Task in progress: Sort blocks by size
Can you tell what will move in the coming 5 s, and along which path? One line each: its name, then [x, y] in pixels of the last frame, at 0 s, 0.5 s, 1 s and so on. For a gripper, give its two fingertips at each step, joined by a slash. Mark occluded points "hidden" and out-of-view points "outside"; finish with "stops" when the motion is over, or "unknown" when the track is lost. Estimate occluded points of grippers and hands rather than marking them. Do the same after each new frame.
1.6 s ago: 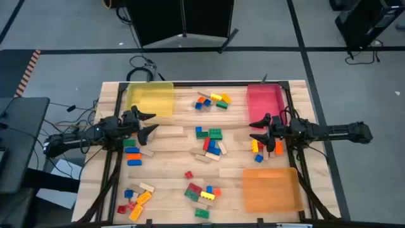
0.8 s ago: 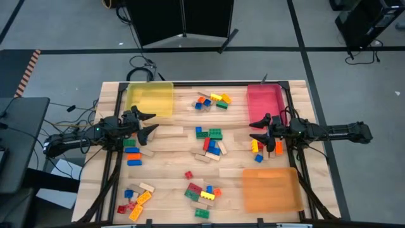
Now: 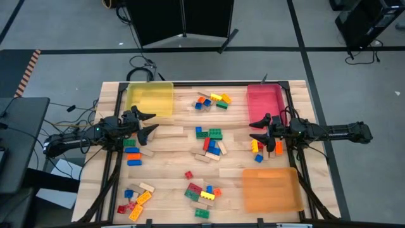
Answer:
robot's left gripper: [157, 116]/[159, 126] [157, 116]/[159, 126] [157, 116]/[159, 126] [157, 116]/[159, 126] [156, 113]/[158, 123] [151, 108]/[153, 117] [155, 121]/[157, 130] [168, 131]/[168, 141] [182, 134]/[182, 145] [192, 140]/[190, 150] [196, 146]/[193, 156]

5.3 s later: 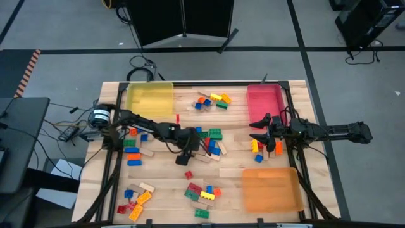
plain wooden block: [198, 151] [198, 150] hidden hidden hidden hidden [156, 100] hidden hidden hidden hidden
robot's left gripper: [196, 147]/[193, 157] [195, 148]/[194, 152] [189, 141]/[189, 145] [161, 104]/[164, 107] [151, 92]/[154, 95] [152, 99]/[155, 101] [153, 97]/[158, 101] [154, 89]/[159, 92] [170, 107]/[175, 111] [184, 116]/[188, 122] [186, 118]/[189, 125]
robot's right gripper: [249, 135]/[249, 125] [249, 134]/[249, 125] [249, 134]/[249, 125] [249, 134]/[249, 125] [249, 134]/[249, 125] [249, 134]/[249, 125] [249, 134]/[249, 125] [249, 134]/[249, 125] [249, 134]/[249, 125] [249, 132]/[249, 123] [254, 113]/[257, 105]

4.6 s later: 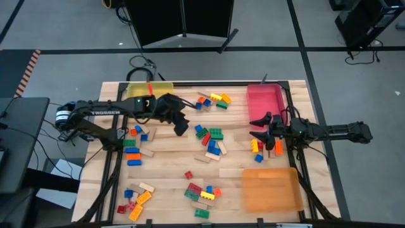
robot's left gripper: [185, 116]/[189, 121] [186, 120]/[188, 127] [182, 125]/[184, 132] [173, 121]/[174, 128] [173, 121]/[174, 128] [173, 121]/[174, 128] [173, 121]/[174, 128] [173, 121]/[173, 128] [173, 121]/[174, 127] [173, 117]/[175, 123] [174, 114]/[176, 121]
robot's right gripper: [249, 132]/[249, 123] [253, 110]/[258, 102] [257, 121]/[265, 118] [258, 143]/[265, 142] [251, 148]/[261, 147] [246, 151]/[254, 150] [245, 147]/[253, 149] [249, 147]/[254, 148] [246, 143]/[250, 144] [252, 165]/[256, 165] [264, 200]/[268, 199]

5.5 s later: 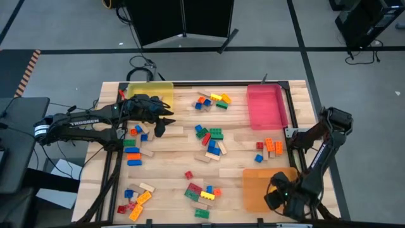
long yellow brick: [274, 191] [272, 195] [270, 198] stops
robot's left gripper: [174, 115]/[176, 121] [174, 115]/[176, 121] [173, 117]/[174, 123] [170, 117]/[171, 123] [173, 118]/[174, 124] [185, 113]/[187, 119] [175, 106]/[178, 112] [167, 114]/[171, 119] stops
robot's right gripper: [277, 198]/[280, 196] [276, 199]/[283, 193] [268, 180]/[274, 177] [254, 151]/[260, 149] [246, 143]/[252, 141] [241, 142]/[246, 140] [214, 119]/[219, 112] [202, 102]/[209, 92] [205, 105]/[210, 97] [204, 108]/[209, 101] [206, 107]/[208, 103]

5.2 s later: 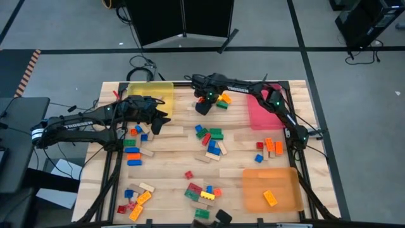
robot's left gripper: [168, 115]/[171, 120] [168, 115]/[171, 120] [168, 115]/[171, 120] [170, 112]/[172, 117] [165, 112]/[169, 117] [165, 131]/[167, 138] [154, 149]/[153, 157] [147, 162]/[146, 170] [149, 171]/[147, 179] [157, 183]/[156, 192] [155, 186]/[153, 194]
robot's right gripper: [207, 107]/[210, 103] [222, 90]/[226, 86] [258, 97]/[263, 96] [258, 111]/[265, 110] [257, 109]/[266, 108] [254, 110]/[263, 108] [252, 120]/[260, 119] [245, 130]/[252, 130] [237, 141]/[243, 141] [234, 150]/[239, 149] [235, 153]/[239, 150]

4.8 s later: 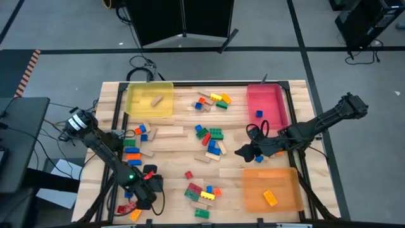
robot's left gripper: [156, 185]/[154, 194] [152, 186]/[150, 194] [152, 183]/[150, 190] [157, 186]/[156, 191] [176, 168]/[178, 172] [174, 123]/[176, 127] [161, 92]/[164, 95] [154, 84]/[158, 88] [158, 86]/[162, 90] [175, 100]/[178, 105] [191, 117]/[193, 122]
robot's right gripper: [235, 153]/[239, 150] [235, 153]/[239, 150] [235, 153]/[239, 150] [237, 159]/[240, 154] [239, 164]/[241, 159] [238, 162]/[240, 157] [232, 142]/[236, 139] [231, 131]/[236, 130] [231, 129]/[236, 127] [231, 129]/[236, 127] [231, 133]/[235, 130]

